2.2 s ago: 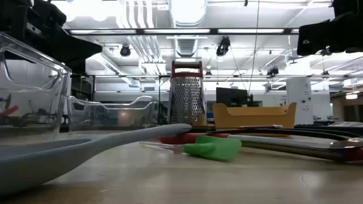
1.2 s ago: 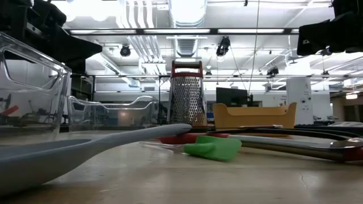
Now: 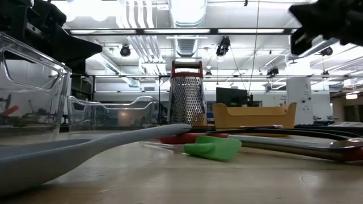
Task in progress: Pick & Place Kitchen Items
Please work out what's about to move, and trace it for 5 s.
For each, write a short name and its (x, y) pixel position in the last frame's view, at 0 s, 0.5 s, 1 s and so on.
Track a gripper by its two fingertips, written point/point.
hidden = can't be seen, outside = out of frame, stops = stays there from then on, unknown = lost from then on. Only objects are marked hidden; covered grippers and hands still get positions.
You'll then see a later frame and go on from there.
thin purple utensil: (241, 129) (241, 129) (241, 129) (241, 129) (241, 129) (239, 129) (230, 127) (233, 118) (244, 105) (256, 97) (260, 98)
robot's right gripper: (285, 14)/(285, 14) (247, 55)/(245, 56) (261, 98)/(252, 99) (275, 123)/(261, 122) (266, 131)/(255, 128) (264, 132)/(258, 131) (264, 132)/(261, 131) (266, 121)/(263, 120) (276, 111)/(272, 110) (258, 83)/(256, 82) (259, 91)/(260, 90)

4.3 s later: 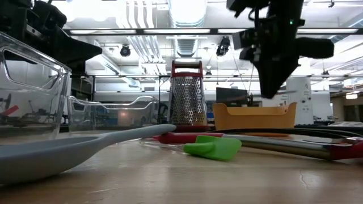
thin purple utensil: (255, 96) (258, 97) (261, 99) (248, 107) hidden hidden hidden hidden hidden hidden hidden
robot's right gripper: (267, 96)/(264, 96) (256, 83)/(256, 82) (262, 102)/(263, 101) (265, 113)/(266, 112) (264, 114)/(265, 113) (255, 106)/(256, 104) (252, 96)/(252, 95) (264, 100)/(264, 99) (254, 102)/(254, 102) (285, 104)/(285, 104) (361, 110)/(338, 112)

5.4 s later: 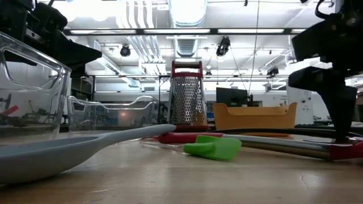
thin silver utensil: (336, 143) (333, 141) (326, 133) (329, 121) (289, 97) (248, 74) (246, 92) (246, 102) hidden hidden hidden
robot's right gripper: outside/(343, 136) outside/(354, 149) outside outside/(362, 130) (298, 87)/(296, 86) (254, 83)/(254, 82) (246, 98)/(247, 97) (253, 112)/(254, 111) (254, 114)/(255, 114) (231, 98)/(231, 97) (187, 92)/(189, 93)

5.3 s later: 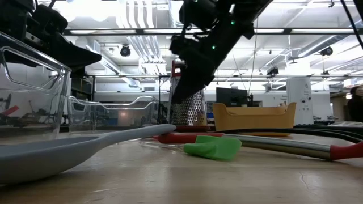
thin metallic stick: hidden hidden hidden hidden hidden (171, 111) (191, 92) (214, 96) (233, 107) (238, 112) hidden
robot's left gripper: (100, 59)/(100, 59) (100, 62)/(99, 62) (100, 63)/(99, 63) (100, 64)/(99, 64) (100, 64)/(99, 64) (100, 66)/(99, 65) (99, 68)/(98, 67) stops
robot's right gripper: (173, 104)/(176, 104) (163, 127)/(166, 125) (167, 141)/(170, 137) (169, 141)/(170, 139) (170, 139)/(170, 138) (168, 117)/(168, 116) (190, 90)/(191, 90) (217, 96)/(217, 95) (232, 112)/(233, 112) (232, 114)/(233, 112) (216, 100)/(220, 98)

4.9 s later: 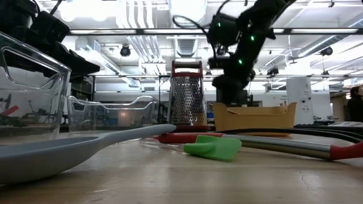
long dark metallic utensil: hidden hidden hidden hidden hidden hidden hidden hidden (181, 103) (200, 94) (224, 88)
gray serving spoon: (69, 151) (69, 151) (69, 151) (69, 151) (63, 145) stops
robot's right gripper: (222, 105)/(226, 103) (184, 87)/(189, 89) (161, 110)/(167, 112) (158, 129)/(164, 129) (161, 141)/(165, 140) (166, 146)/(168, 146) (167, 140)/(168, 139) (165, 120)/(166, 120) (177, 105)/(178, 105) (192, 97)/(192, 97) (214, 85)/(215, 85)

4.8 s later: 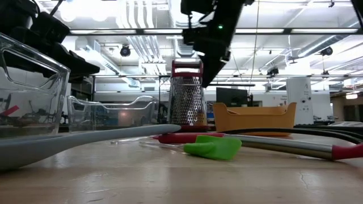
long dark metallic utensil: (216, 85) (237, 92) (248, 108) (246, 112) (245, 112) hidden hidden hidden hidden hidden hidden
robot's right gripper: (205, 87)/(206, 86) (226, 93)/(227, 93) (237, 111)/(239, 110) (239, 114)/(241, 113) (234, 109)/(236, 108) (217, 91)/(221, 91) (201, 75)/(205, 76) (201, 72)/(203, 73) (206, 74)/(207, 75) (216, 55)/(216, 55) (193, 71)/(193, 71)

